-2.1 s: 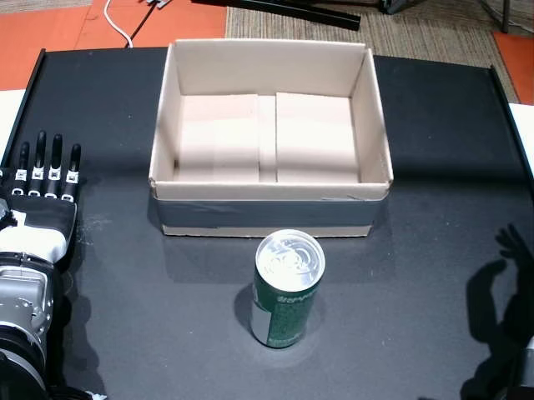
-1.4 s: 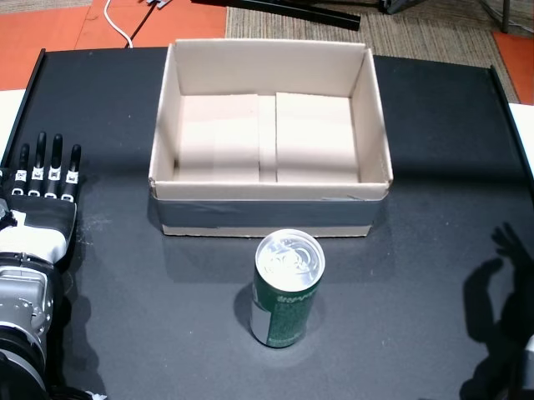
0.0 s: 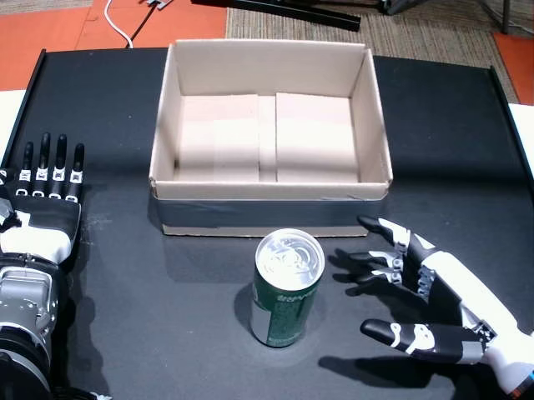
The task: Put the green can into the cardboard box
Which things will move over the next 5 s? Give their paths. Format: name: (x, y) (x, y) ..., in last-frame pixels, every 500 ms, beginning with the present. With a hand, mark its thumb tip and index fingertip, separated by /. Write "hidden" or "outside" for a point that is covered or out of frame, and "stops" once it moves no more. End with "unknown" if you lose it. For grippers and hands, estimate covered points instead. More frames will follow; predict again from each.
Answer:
green can: (285, 289) (285, 289) (285, 289) (285, 289) (286, 291) (290, 281) (294, 264) (295, 250) (277, 76) (354, 0) hidden
left robot hand: (9, 173)/(29, 144) (9, 172)/(29, 151) (12, 171)/(31, 151) (12, 170)/(31, 149) (11, 170)/(30, 148) (12, 170)/(31, 146) (12, 169)/(32, 144) (14, 169)/(33, 143) (17, 167)/(36, 138) (18, 167)/(37, 140) (20, 167)/(40, 137)
right robot hand: (363, 327)/(359, 219) (341, 327)/(330, 217) (298, 315)/(281, 203) (275, 320)/(253, 214) (259, 318)/(232, 235) (240, 302)/(236, 232) (224, 288)/(255, 223) (223, 270)/(252, 209) (190, 125)/(192, 57) (264, 2)/(313, 0) outside

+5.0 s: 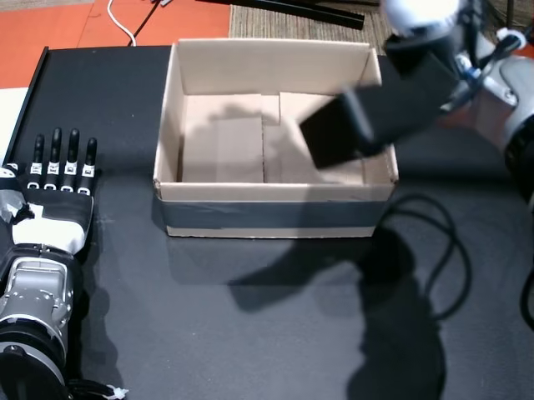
green can: hidden hidden (302, 35) (294, 58) (283, 87) (251, 138) (232, 154) (224, 160) stops
left robot hand: (20, 167)/(40, 137) (24, 165)/(44, 139) (28, 164)/(46, 138) (31, 164)/(48, 141) (33, 164)/(50, 144) (33, 164)/(52, 143) (34, 164)/(51, 135) (32, 164)/(49, 132) (25, 165)/(46, 133) (19, 166)/(41, 134) (16, 167)/(35, 135)
right robot hand: outside outside (213, 24)/(238, 4) (209, 45)/(236, 17) (204, 71)/(234, 34) (208, 68)/(234, 50) (207, 71)/(231, 55) outside outside outside (503, 204)/(532, 150)

